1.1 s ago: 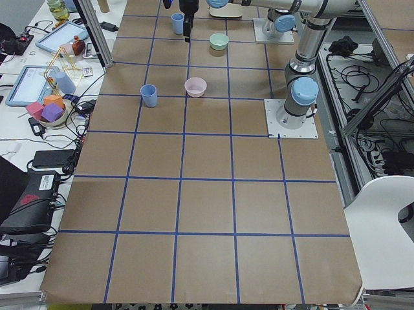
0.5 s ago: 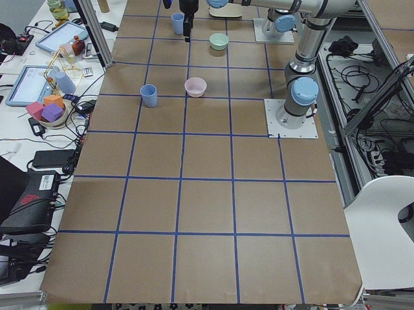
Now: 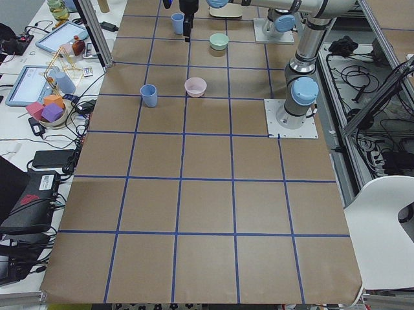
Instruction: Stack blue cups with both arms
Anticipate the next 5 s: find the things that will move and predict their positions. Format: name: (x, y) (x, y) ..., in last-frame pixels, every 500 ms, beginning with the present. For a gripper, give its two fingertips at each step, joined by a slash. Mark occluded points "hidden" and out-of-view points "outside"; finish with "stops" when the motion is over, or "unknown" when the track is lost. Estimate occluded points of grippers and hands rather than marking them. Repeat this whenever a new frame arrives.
blue cup: (149, 96) (149, 96) (149, 96) (149, 96) (151, 90) (155, 79) (160, 68) (175, 58) stops
blue cup: (178, 23) (178, 23) (178, 23) (178, 23) (179, 21) (182, 17) (186, 13) (198, 5) hidden hidden hidden
right gripper: (188, 42)/(187, 38) (180, 50)/(179, 45) (172, 59)/(170, 54) (156, 80)/(155, 75) (150, 84)/(149, 80) (155, 72)/(154, 69) (160, 61)/(159, 59) (175, 51)/(175, 48) (177, 50)/(177, 47) (178, 44)/(177, 40) (184, 41)/(183, 36)
left gripper: outside outside outside (177, 18)/(177, 15) (178, 16)/(178, 13) (181, 12)/(181, 9) (184, 8)/(184, 6) outside outside outside outside

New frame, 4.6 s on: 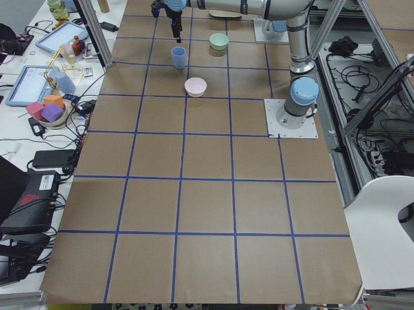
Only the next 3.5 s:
blue cup: hidden hidden (179, 38) (179, 43) (178, 47) stops
right gripper: (179, 43)/(177, 38) (185, 41)/(184, 36) (190, 39)/(191, 34) (192, 41)/(192, 36) (193, 42)/(193, 38) stops
left gripper: outside outside (179, 31)/(179, 28) (176, 33)/(176, 30) (173, 36)/(174, 31) (171, 37)/(173, 32) outside outside

